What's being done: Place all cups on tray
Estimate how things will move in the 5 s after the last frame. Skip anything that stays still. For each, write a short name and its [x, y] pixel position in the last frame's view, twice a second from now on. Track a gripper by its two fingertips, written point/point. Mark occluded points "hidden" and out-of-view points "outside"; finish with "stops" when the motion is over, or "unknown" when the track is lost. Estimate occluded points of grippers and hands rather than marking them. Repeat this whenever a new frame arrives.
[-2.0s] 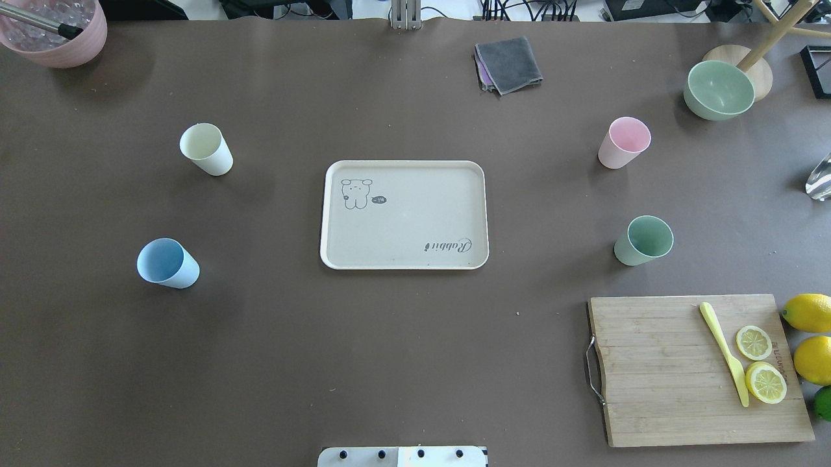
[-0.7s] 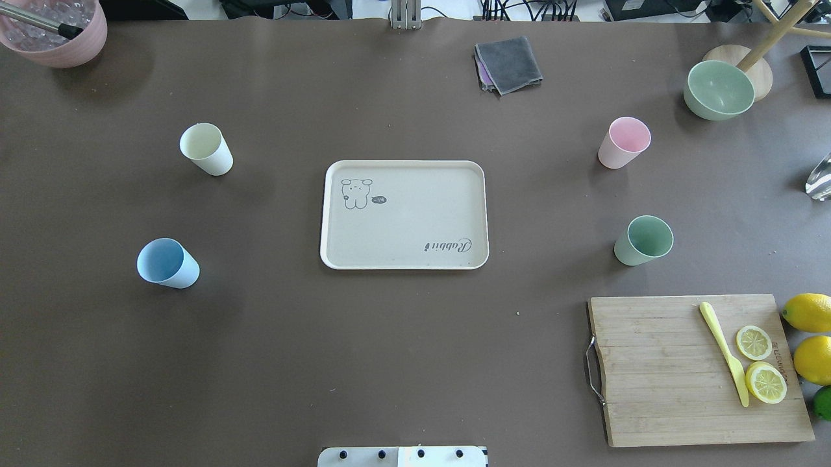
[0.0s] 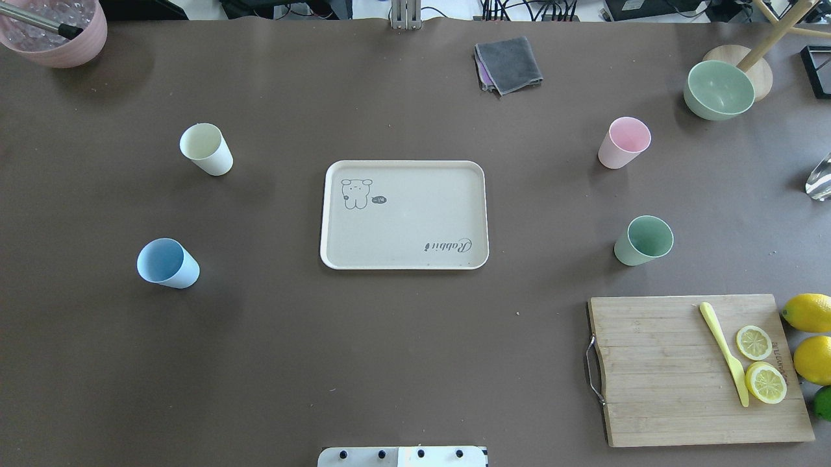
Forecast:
green cup: [644, 241] [644, 241] [644, 241] [644, 241] [644, 241] [641, 240] [626, 235] [599, 222] [510, 208] [486, 211] [474, 216]
blue cup: [168, 263] [168, 263] [168, 263] [168, 263] [168, 263] [168, 263] [168, 263] [168, 263] [168, 263] [187, 252] [209, 239]
robot's left gripper: outside outside outside outside outside outside outside [30, 222]/[78, 220] [103, 245]/[149, 244] [125, 249]/[164, 249] [148, 257]/[160, 257]
robot's right gripper: outside [824, 211]/outside [718, 213]/[757, 207] [668, 223]/[708, 219] [651, 234]/[690, 229] [651, 243]/[668, 240] [641, 236]/[642, 236] [579, 213]/[580, 213] [520, 206]/[521, 206] [494, 215]/[495, 215] [485, 220]/[487, 220]

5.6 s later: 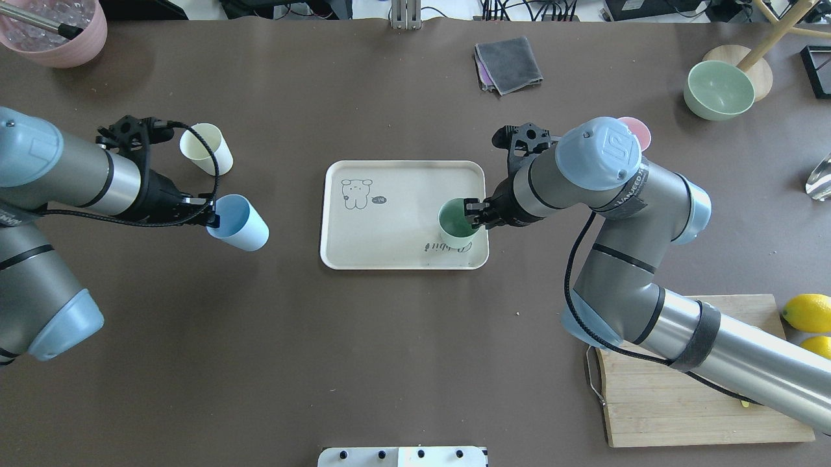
blue cup: [238, 223] [320, 204] [348, 218] [355, 222] stops
pink cup: [625, 143] hidden [625, 143] [625, 143] [625, 143] [625, 143] [617, 143] [571, 135] [516, 157] [496, 170] [486, 175]
cream cup: [206, 149] hidden hidden hidden hidden [206, 149] [206, 149] [206, 149] [206, 149] [211, 150] [254, 159]
robot's left gripper: [217, 225]/[218, 224] [302, 204]/[303, 203] [335, 215]/[337, 214] [307, 203]/[345, 198] [263, 176]/[309, 169] [233, 157]/[280, 153] [171, 128]/[218, 134] [151, 131]/[197, 137] [166, 144]/[203, 149] [200, 149]/[205, 150] [260, 129]/[261, 129]
robot's right gripper: [476, 223]/[481, 224] [473, 202]/[514, 205] [554, 167]/[599, 167] [612, 142]/[657, 139] [627, 130]/[671, 129] [635, 138]/[662, 138] [634, 146]/[637, 146] [590, 137]/[592, 138] [530, 162]/[532, 162] [506, 177]/[508, 178] [487, 186]/[489, 186]

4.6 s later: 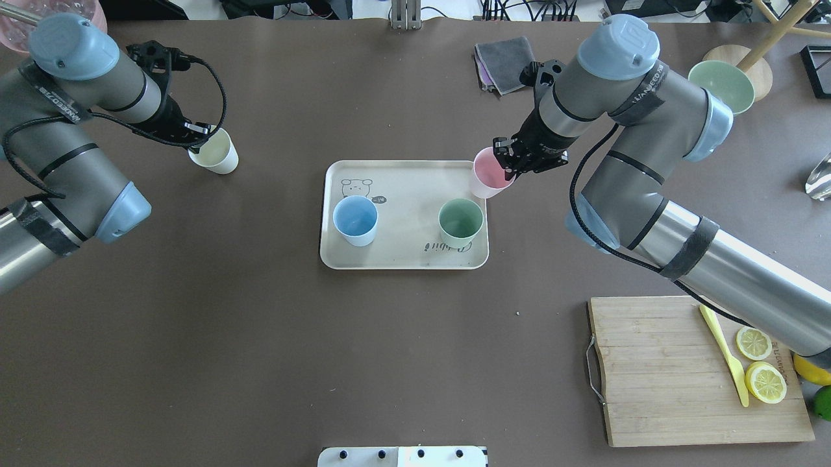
pink cup: [492, 173] [483, 176] [475, 179] [467, 182] stops
cream cup: [213, 150] [269, 162] [326, 174] [370, 182] stops
robot's left gripper: [212, 143]/[213, 144] [280, 134]/[281, 134] [335, 169]/[337, 169] [350, 178]/[355, 178] [249, 114]/[291, 117] [96, 89]/[145, 100] outside/[29, 111] outside outside outside outside
robot's right gripper: [501, 180]/[503, 180] [483, 185]/[487, 186] [471, 161]/[503, 167] [497, 131]/[543, 141] [544, 120]/[589, 129] [673, 114]/[716, 118] [806, 141]/outside outside outside stops

